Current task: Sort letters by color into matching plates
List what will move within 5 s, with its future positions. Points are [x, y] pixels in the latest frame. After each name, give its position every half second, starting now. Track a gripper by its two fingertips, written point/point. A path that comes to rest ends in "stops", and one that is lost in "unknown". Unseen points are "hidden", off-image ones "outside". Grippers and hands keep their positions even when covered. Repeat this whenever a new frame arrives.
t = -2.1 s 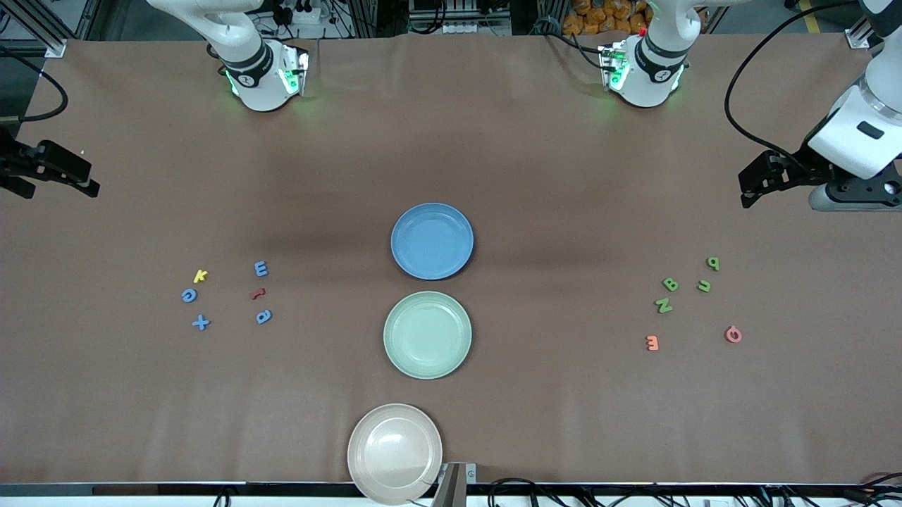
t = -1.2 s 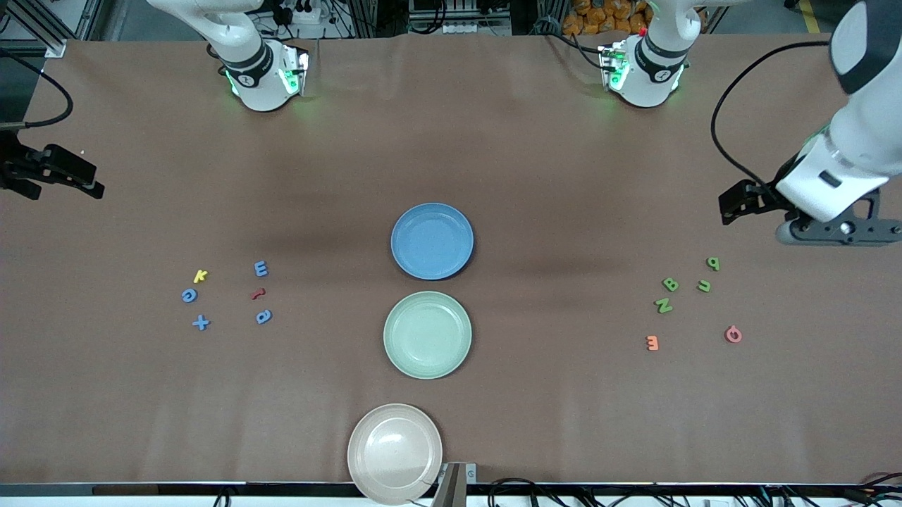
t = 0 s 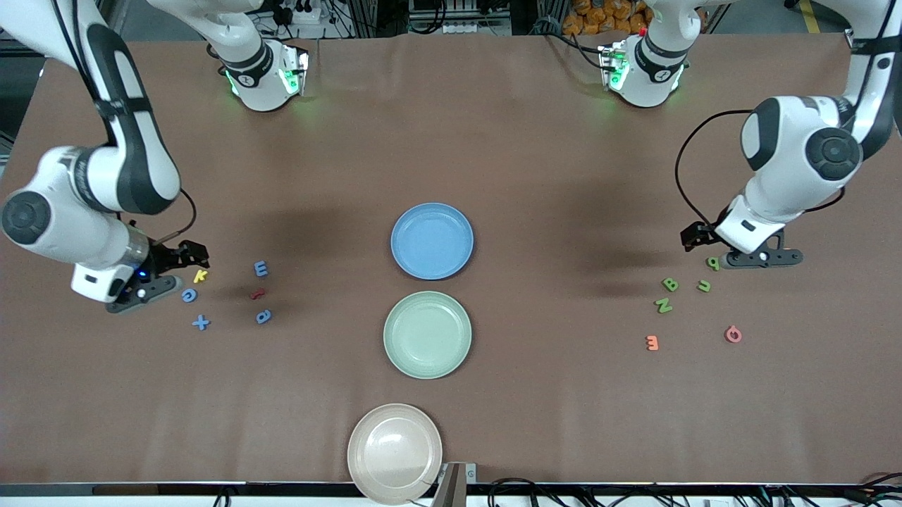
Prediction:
blue letter X: [200, 323] [200, 323] [200, 323] [201, 323] [202, 323] [204, 321] [206, 320] [209, 320] [236, 311] [265, 301] [299, 289]
robot's left gripper: [689, 249]/[731, 247] [682, 255]/[721, 254] [697, 259]/[734, 257] [691, 260]/[727, 259] [699, 265]/[735, 263] [699, 265]/[735, 262] [708, 270]/[728, 269] [719, 271]/[723, 271] [716, 275]/[720, 275] [706, 289]/[711, 288] [658, 304]/[662, 304]
robot's right gripper: [166, 281]/[205, 264] [176, 310]/[206, 283] [179, 323]/[202, 297] [189, 328]/[208, 304] [193, 327]/[210, 306] [198, 325]/[211, 308] [200, 324]/[207, 314] [204, 321]/[212, 311] [226, 314]/[234, 305] [248, 300]/[259, 294] [295, 287]/[306, 282]

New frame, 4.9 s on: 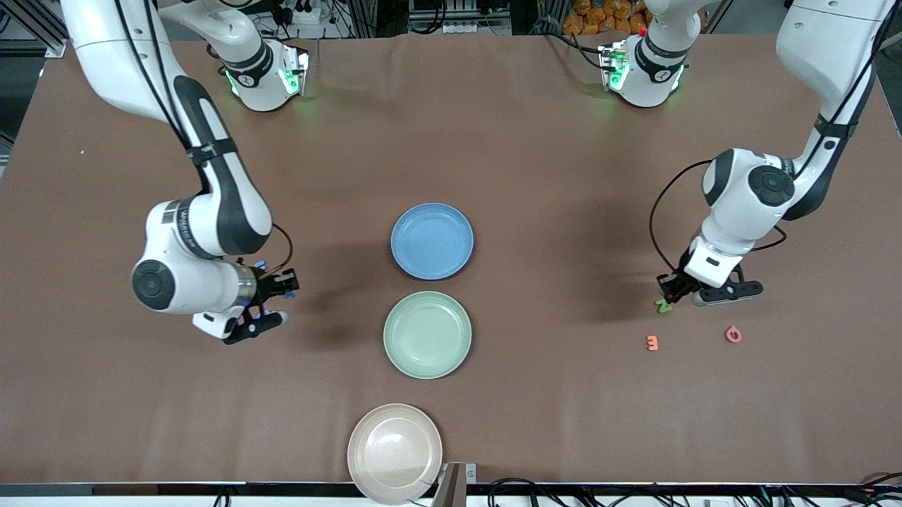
blue letter X: [289, 293] [345, 267] [395, 239] hidden [417, 227] stops
green letter P: hidden hidden [506, 312] [468, 324] [447, 340] [438, 348] stops
robot's left gripper: [669, 301]/[673, 301] [586, 314]/[590, 313] [509, 320]/[513, 318] [459, 329]/[462, 328] [443, 335]/[451, 333] [459, 354]/[488, 350] [511, 363]/[544, 358] [548, 331]/[583, 326] [634, 305]/[672, 306] [633, 302]/[670, 306] [645, 307]/[681, 309]
robot's right gripper: [285, 290]/[296, 285] [337, 264]/[349, 261] [390, 229]/[402, 229] [406, 222]/[418, 223] [414, 218]/[426, 219] [404, 217]/[432, 221] [359, 225]/[390, 228] [332, 232]/[363, 233] [307, 233]/[340, 233] [291, 243]/[325, 243] [272, 263]/[305, 260]

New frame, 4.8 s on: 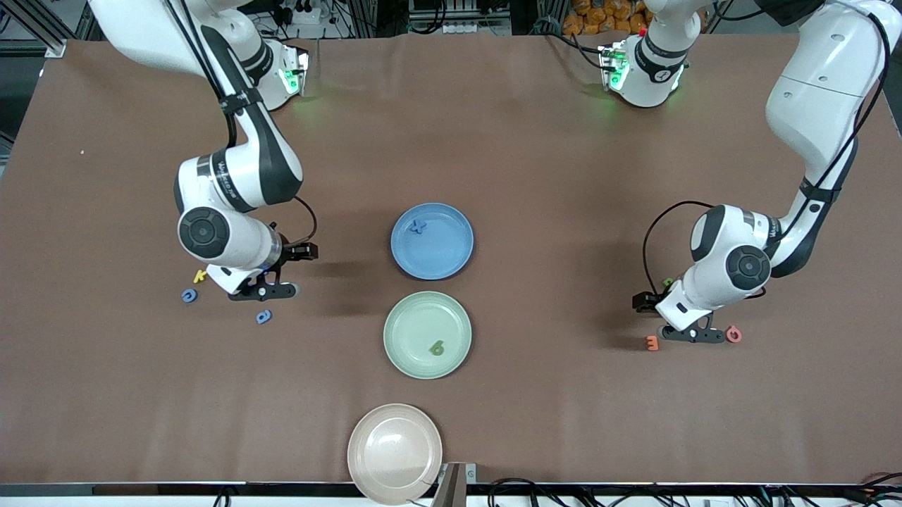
green letter N: hidden [664, 306] [664, 306] [664, 306] [663, 307] hidden hidden [510, 321] [466, 311] [443, 316] [441, 317]
robot's left gripper: [639, 309]/[676, 312] [655, 307]/[691, 306] [645, 305]/[680, 305] [650, 307]/[669, 306] [654, 308]/[668, 308] [627, 318]/[640, 317] [559, 320]/[573, 318] [501, 325]/[514, 322] [456, 317]/[468, 314] [445, 315]/[465, 309] [489, 339]/[521, 325]
robot's right gripper: [277, 258]/[310, 255] [262, 277]/[294, 272] [251, 295]/[282, 288] [245, 308]/[274, 298] [252, 317]/[276, 304] [253, 318]/[275, 306] [254, 320]/[275, 309] [259, 320]/[272, 313] [257, 320]/[271, 313] [270, 310]/[283, 304] [333, 275]/[348, 272]

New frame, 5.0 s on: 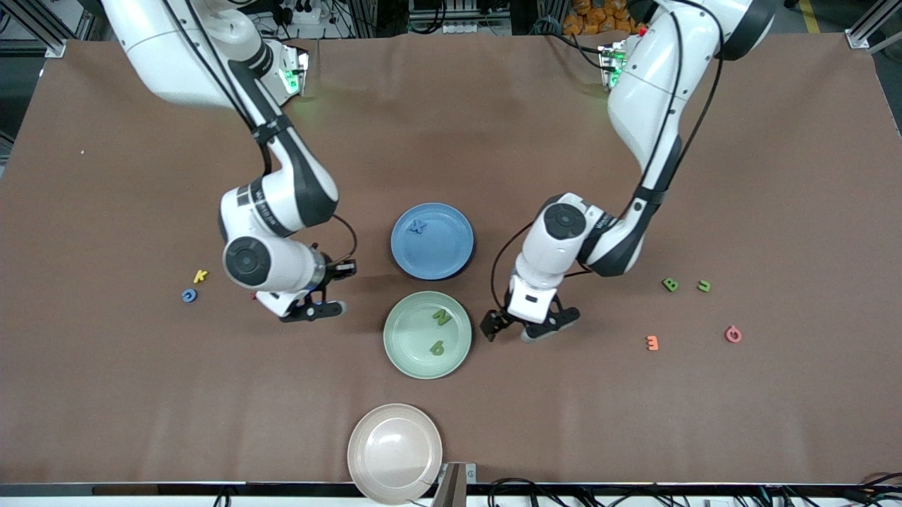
robot's left gripper: [490, 339]/[522, 325] [557, 310]/[593, 301] [597, 266]/[635, 263] [647, 269]/[682, 260] [655, 284]/[685, 270] [653, 291]/[682, 276] [661, 291]/[675, 284] [664, 297]/[673, 292] [631, 316]/[640, 312] [556, 329]/[565, 324] [475, 323]/[485, 320]
robot's right gripper: [334, 274]/[348, 272] [406, 231]/[420, 231] [428, 222]/[442, 222] [427, 223]/[444, 224] [420, 228]/[443, 230] [356, 251]/[379, 250] [280, 276]/[305, 272] [260, 279]/[284, 272] [246, 279]/[270, 270] [252, 275]/[274, 267] [253, 274]/[272, 266]

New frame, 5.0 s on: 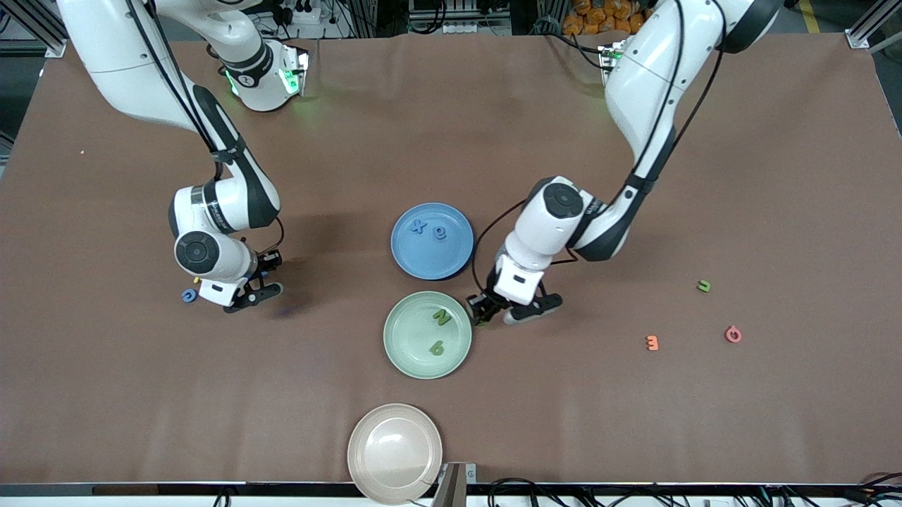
blue letter E: [262, 272] [261, 272] [262, 272] [262, 272] hidden hidden hidden hidden hidden [451, 249] [451, 249]
robot's left gripper: [475, 323]/[484, 319] [443, 312]/[454, 309] [457, 323]/[489, 313] [528, 332]/[563, 320] [598, 318]/[635, 307] [648, 278]/[686, 272] [641, 259]/[679, 254] [664, 262]/[698, 254] [678, 279]/[709, 265] [686, 290]/[717, 276] [692, 290]/[731, 289]
robot's right gripper: [253, 274]/[272, 266] [252, 273]/[261, 268] [252, 273]/[262, 268] [257, 271]/[266, 267] [264, 271]/[274, 268] [295, 271]/[306, 269] [353, 256]/[363, 256] [409, 242]/[419, 242] [431, 231]/[441, 232] [419, 232]/[445, 235] [343, 259]/[371, 259]

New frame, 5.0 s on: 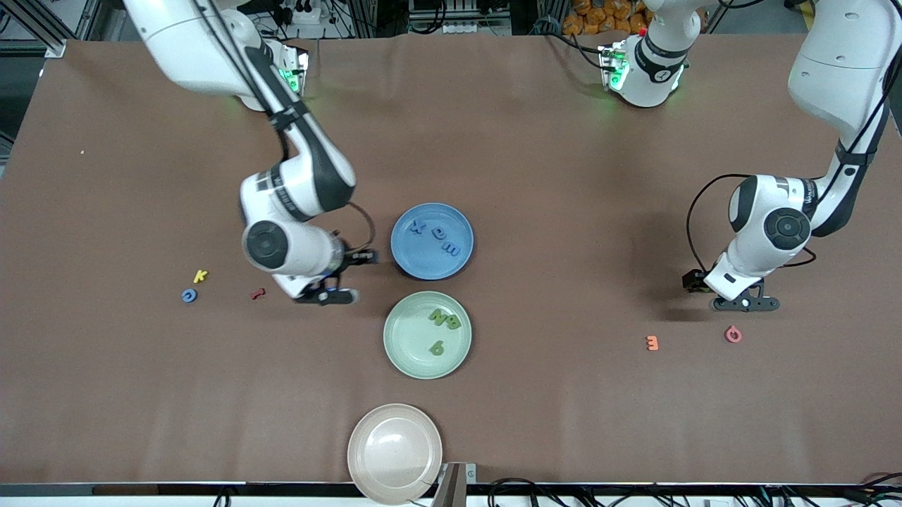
green letter U: hidden hidden [702, 283] [702, 283] hidden hidden hidden hidden hidden [472, 300] [451, 300]
robot's left gripper: [693, 290]/[731, 289] [684, 276]/[721, 285] [683, 273]/[718, 288] [687, 275]/[721, 290] [697, 285]/[712, 292] [687, 289]/[698, 293] [651, 300]/[661, 303] [584, 299]/[595, 300] [523, 307]/[534, 306] [472, 302]/[482, 300] [444, 303]/[454, 301]
robot's right gripper: [342, 260]/[370, 259] [253, 284]/[282, 279] [214, 297]/[242, 285] [188, 308]/[213, 291] [179, 307]/[202, 289] [178, 306]/[202, 288] [179, 303]/[202, 285] [179, 303]/[201, 286] [172, 309]/[192, 292] stops

